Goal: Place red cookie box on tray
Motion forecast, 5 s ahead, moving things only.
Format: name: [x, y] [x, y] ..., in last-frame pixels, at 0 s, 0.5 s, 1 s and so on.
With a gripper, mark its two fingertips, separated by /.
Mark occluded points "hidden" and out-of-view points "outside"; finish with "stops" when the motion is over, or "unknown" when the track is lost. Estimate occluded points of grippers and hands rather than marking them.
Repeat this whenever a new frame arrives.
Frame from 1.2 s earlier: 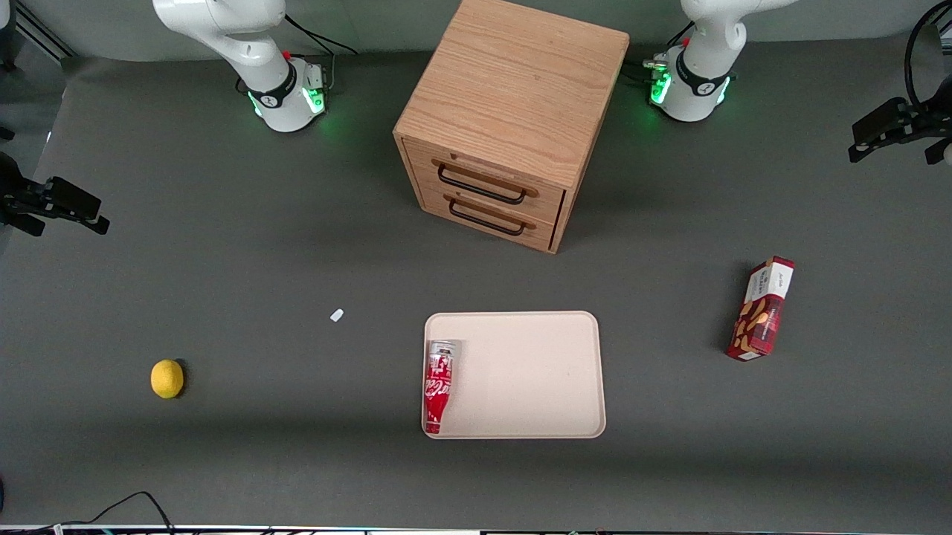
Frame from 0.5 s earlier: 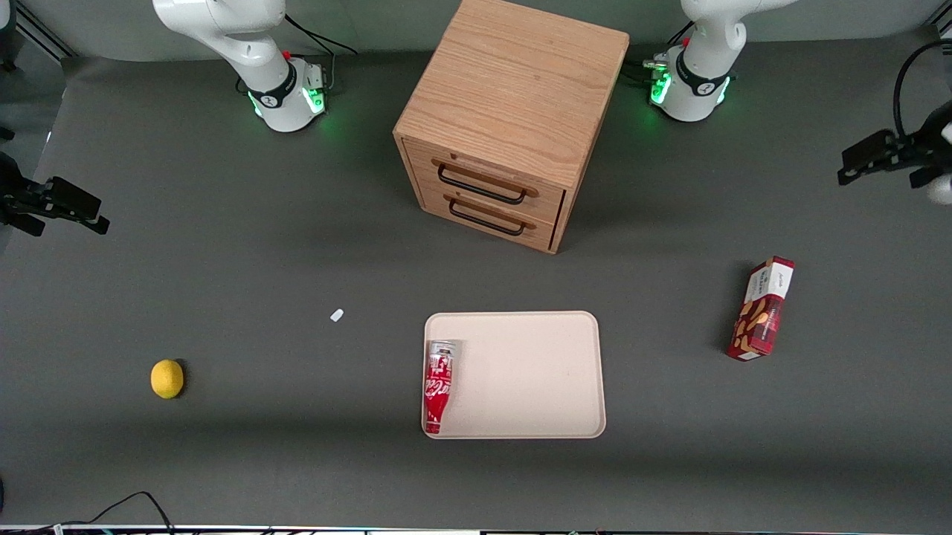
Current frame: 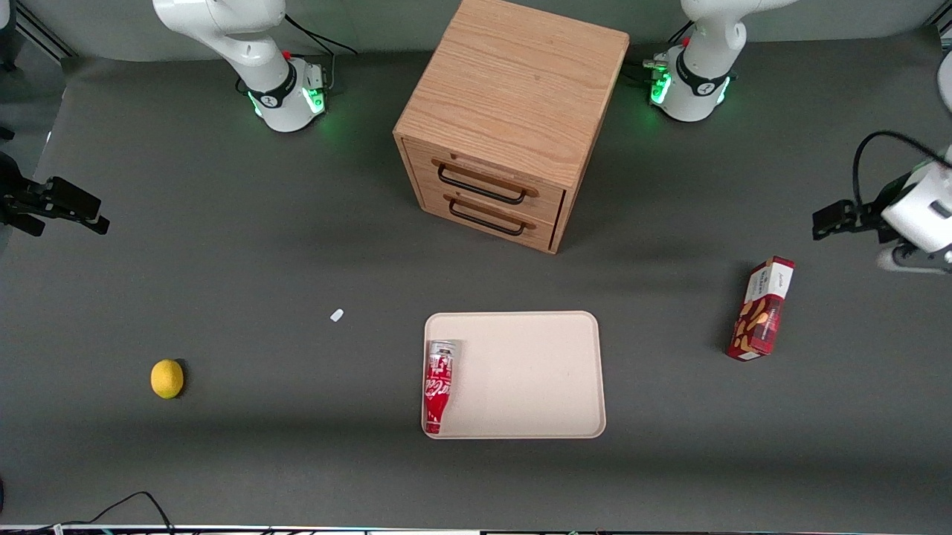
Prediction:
red cookie box: [760, 308] [760, 308] [760, 308] [760, 308] [760, 308] [760, 309] [779, 310] [772, 309] [726, 315] [648, 345] [617, 355]
gripper: [812, 241]/[871, 245] [778, 284]/[828, 298] [756, 296]/[800, 313] [740, 302]/[781, 319] [747, 307]/[769, 317] [755, 311]/[764, 315] [780, 313]/[788, 317] [765, 311]/[774, 314] [720, 317]/[729, 318] [638, 349]/[647, 349] [601, 367]/[609, 367]

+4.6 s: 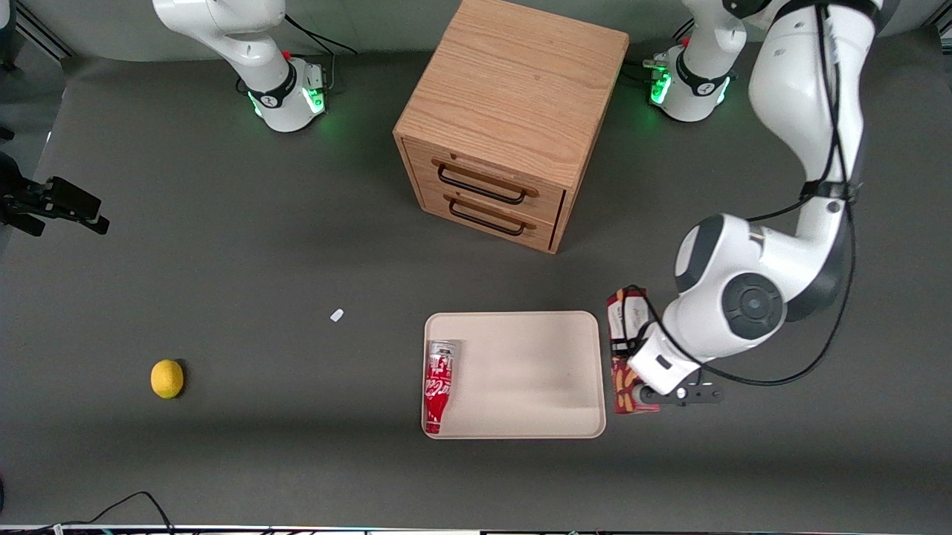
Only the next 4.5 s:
red cookie box: [632, 351] [613, 356] [594, 362] stops
gripper: [626, 356]/[634, 355] [598, 367]/[605, 367] [584, 368]/[592, 368] [587, 369]/[596, 369] [573, 375]/[611, 375] [582, 386]/[627, 384] [651, 350]/[701, 340] [778, 277]/[836, 274] [820, 198]/[884, 194] [819, 193]/[884, 191]

